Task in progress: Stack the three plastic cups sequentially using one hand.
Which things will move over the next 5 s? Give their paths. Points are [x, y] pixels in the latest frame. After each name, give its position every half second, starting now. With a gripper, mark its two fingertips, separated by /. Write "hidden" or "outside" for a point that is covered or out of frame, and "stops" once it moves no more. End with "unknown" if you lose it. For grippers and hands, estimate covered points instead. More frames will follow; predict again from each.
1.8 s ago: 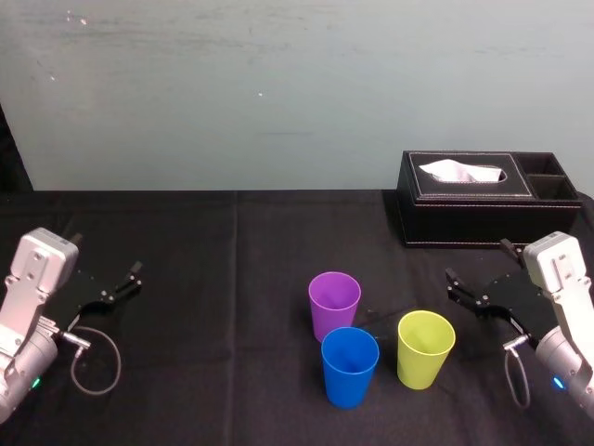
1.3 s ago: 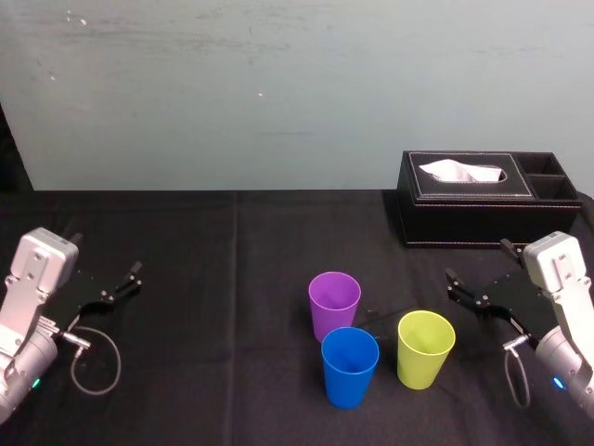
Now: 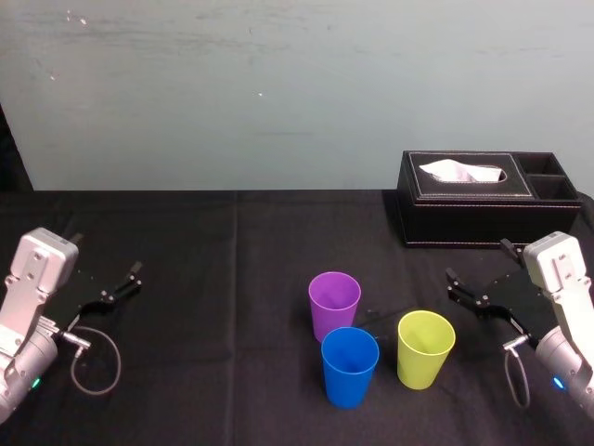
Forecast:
robot's right gripper: [450, 269]/[501, 243] [450, 269]/[501, 243] [450, 269]/[501, 243] [450, 269]/[501, 243] [450, 269]/[501, 243] [444, 263]/[495, 236] [465, 283]/[517, 254] [476, 368]/[524, 333] [452, 394]/[498, 363] [424, 390]/[469, 360] [409, 372]/[453, 345]

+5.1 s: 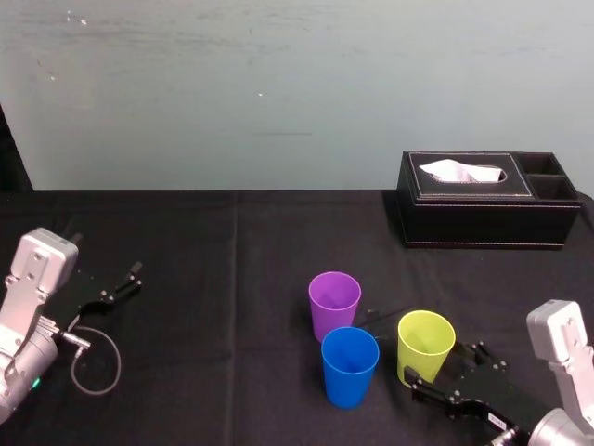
lime green plastic cup: [425, 349] [425, 349] [425, 349] [425, 349] [425, 348] [423, 333] [414, 276] [380, 250] [354, 255] [343, 258] [337, 262]
robot's right gripper: [406, 368]/[451, 342] [394, 360]/[438, 335] [390, 356]/[435, 331] [391, 354]/[433, 332] [395, 352]/[428, 333] [395, 335]/[427, 315] [384, 278]/[416, 259] [349, 254]/[380, 233] [324, 259]/[354, 239] [316, 263]/[346, 243] [310, 267]/[340, 247]

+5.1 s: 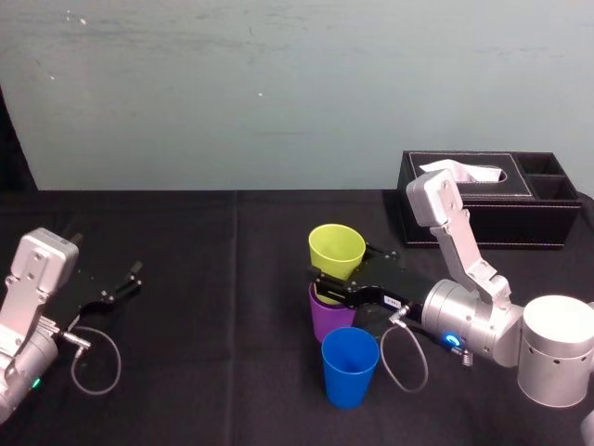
lime green plastic cup: [336, 263] [334, 266] [334, 287] [334, 302] stops
robot's right gripper: [310, 268]/[339, 248] [308, 272]/[338, 252] [307, 273]/[339, 251] [304, 276]/[344, 248] [330, 260]/[371, 232] [377, 322]/[418, 290] [393, 393]/[430, 354] [373, 420]/[409, 377] [355, 414]/[391, 372] [342, 404]/[378, 363] [329, 395]/[365, 355]

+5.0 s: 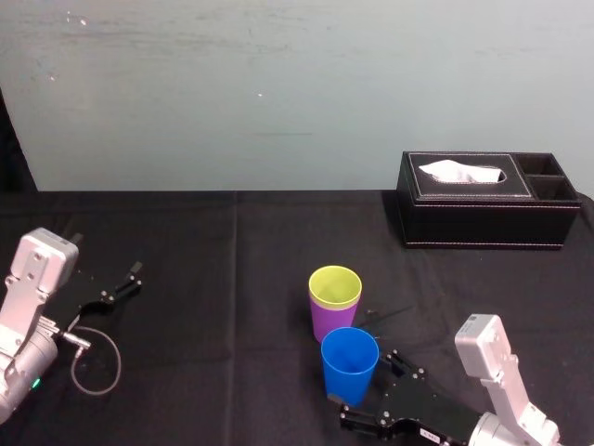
blue plastic cup: [349, 366] [349, 366] [349, 366] [347, 367] [353, 355] [358, 326] [352, 268] [342, 242] [338, 246] [336, 252] [335, 256]
robot's right gripper: [329, 395]/[365, 355] [321, 386]/[359, 347] [318, 385]/[356, 346] [322, 379]/[351, 350] [328, 371]/[356, 345] [333, 334]/[361, 310] [327, 274]/[356, 252] [316, 249]/[346, 230] [313, 251]/[343, 233] [310, 258]/[340, 240] [309, 261]/[338, 243]

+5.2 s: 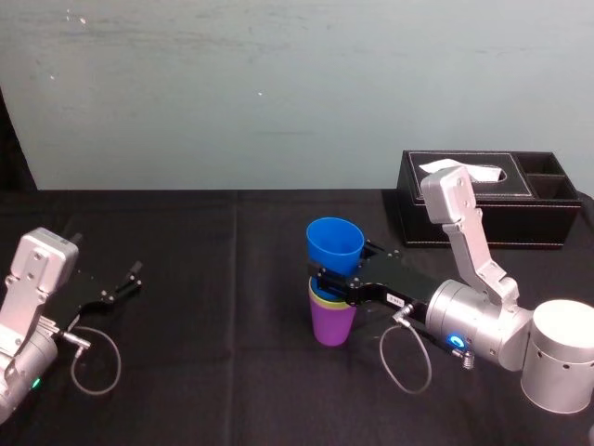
blue plastic cup: [334, 257] [338, 262] [336, 282] [335, 295] stops
robot's right gripper: [310, 263]/[340, 245] [314, 267]/[344, 250] [311, 269]/[347, 248] [309, 270]/[349, 246] [332, 249]/[377, 225] [408, 257]/[461, 248] [411, 273]/[464, 265] stops

